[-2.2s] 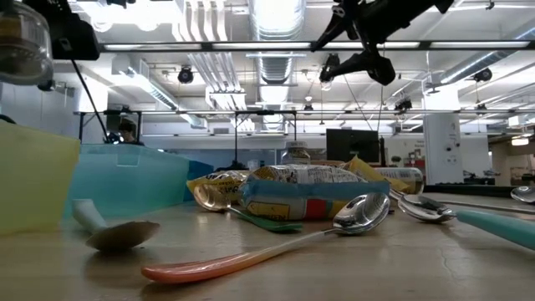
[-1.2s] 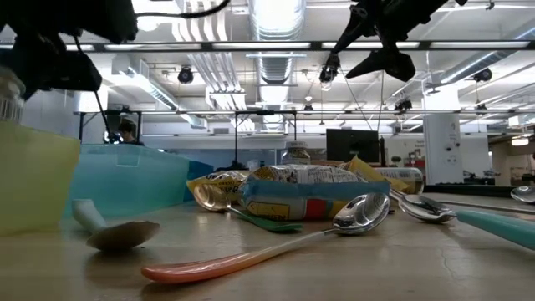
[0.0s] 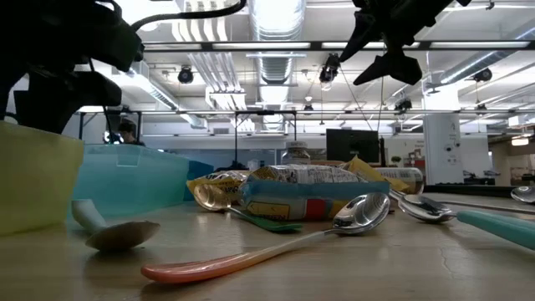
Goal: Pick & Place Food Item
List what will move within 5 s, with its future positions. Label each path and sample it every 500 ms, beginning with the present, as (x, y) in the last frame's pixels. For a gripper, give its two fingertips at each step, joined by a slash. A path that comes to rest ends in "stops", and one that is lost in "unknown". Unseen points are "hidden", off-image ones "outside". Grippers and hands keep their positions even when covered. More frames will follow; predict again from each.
robot's left gripper: (36, 169)/outside (40, 175)/outside (47, 170)/outside (70, 108)/(1, 80) (165, 56)/(116, 32) (195, 90)/(135, 72) (182, 128)/(115, 118) (143, 187)/(56, 196) (142, 211)/(81, 222) (127, 224)/(69, 235) (127, 223)/(77, 234)
robot's right gripper: (340, 63)/(353, 84) (340, 63)/(353, 84) (340, 63)/(353, 84) (341, 60)/(353, 82) (341, 60)/(354, 82) (342, 60)/(353, 82) (344, 61)/(355, 83) (375, 71)/(389, 90) stops

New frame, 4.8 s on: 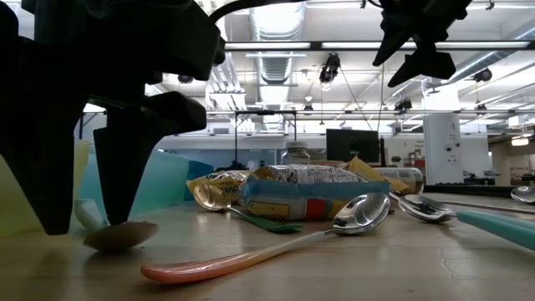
spoon with pale grey handle: (110, 227) (135, 224) (138, 223) (141, 222) (143, 222) (142, 223) (141, 225) (148, 212) (158, 197) (168, 181) (172, 125)
robot's left gripper: (118, 225)/(61, 236) (133, 224)/(105, 231) (132, 221)/(129, 221) (131, 218)/(131, 218) (150, 207)/(138, 209) (181, 201)/(148, 207) (178, 232)/(155, 240) (182, 233)/(181, 233) (180, 197)/(180, 197) (188, 175)/(188, 175) (198, 112)/(198, 112)
robot's right gripper: (375, 67)/(389, 86) (376, 64)/(389, 84) (379, 52)/(392, 73) (380, 51)/(392, 73) (380, 52)/(392, 73) (380, 51)/(392, 73) (381, 50)/(393, 72) stops

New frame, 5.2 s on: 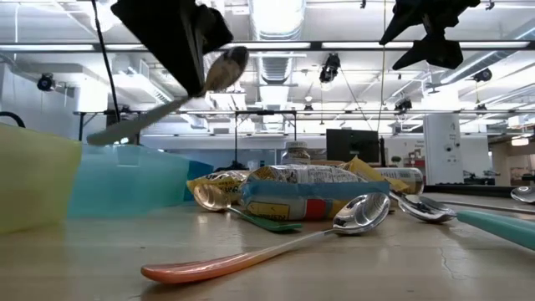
spoon with pale grey handle: (174, 102) (154, 79) (127, 103) (95, 136) (94, 145) (95, 176) (97, 196) (98, 200) (98, 201) (98, 202) (98, 207)
robot's left gripper: (200, 90)/(200, 90) (180, 65)/(180, 65) (147, 99)/(147, 99) (91, 136)/(91, 136) (96, 151)/(96, 151) (91, 179)/(91, 179) (87, 191)/(87, 191) (92, 189)/(92, 189) (93, 189)/(93, 189) (95, 190)/(90, 189) (103, 188)/(88, 186)

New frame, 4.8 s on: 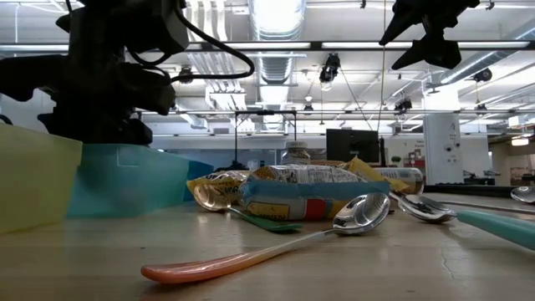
blue-edged yellow ramen packet: (313, 193) (313, 193) (313, 193) (313, 193) (313, 193) (311, 193) (304, 192) (298, 191) (294, 186) (293, 165) (284, 87)
robot's left gripper: (100, 190)/(87, 188) (113, 172)/(102, 169) (176, 108)/(176, 102) (224, 109)/(227, 102) (255, 125)/(251, 121) (254, 176)/(240, 187) (260, 169)/(247, 186) (252, 177)/(243, 198) (246, 192)/(243, 197) (249, 173)/(249, 173) (263, 24)/(263, 24)
robot's right gripper: (381, 46)/(392, 68) (381, 46)/(392, 68) (380, 51)/(392, 73) (378, 59)/(390, 80) (378, 59)/(390, 79) (380, 59)/(392, 79) (383, 54)/(394, 76) stops

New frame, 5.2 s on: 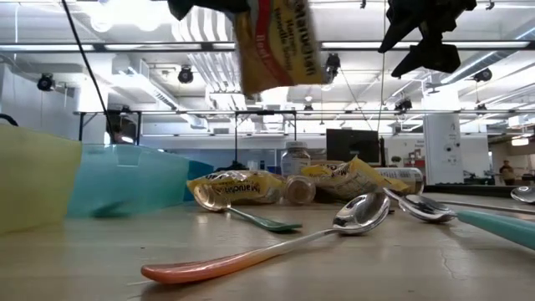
blue-edged yellow ramen packet: (278, 40) (194, 89) (173, 113) (152, 137) (132, 157) (115, 159) (117, 160) (120, 161) hidden hidden hidden
robot's left gripper: (246, 13)/(246, 13) (186, 58)/(186, 58) (160, 92)/(160, 92) (132, 123)/(132, 123) (114, 139)/(114, 139) (99, 149)/(99, 149) (98, 149)/(98, 149) (99, 145)/(104, 145) (90, 141)/(108, 142) (87, 130)/(104, 132) (142, 98)/(151, 96)

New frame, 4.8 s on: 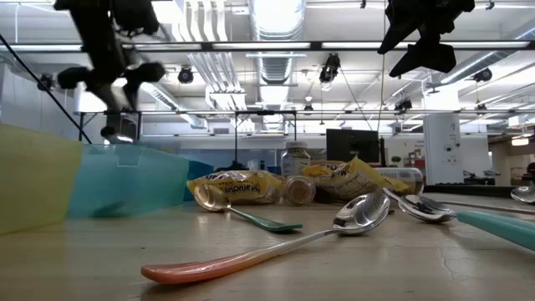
blue-edged yellow ramen packet: hidden hidden hidden hidden hidden hidden (158, 144) (163, 150) (171, 161) (174, 166) (174, 166)
robot's left gripper: (123, 112)/(138, 111) (168, 96)/(170, 95) (179, 131)/(183, 130) (178, 156)/(179, 160) (172, 168)/(169, 172) (167, 170)/(167, 170) (168, 142)/(168, 142) (122, 126)/(122, 126) (149, 127)/(149, 127) (119, 156)/(119, 156) (167, 121)/(171, 117)

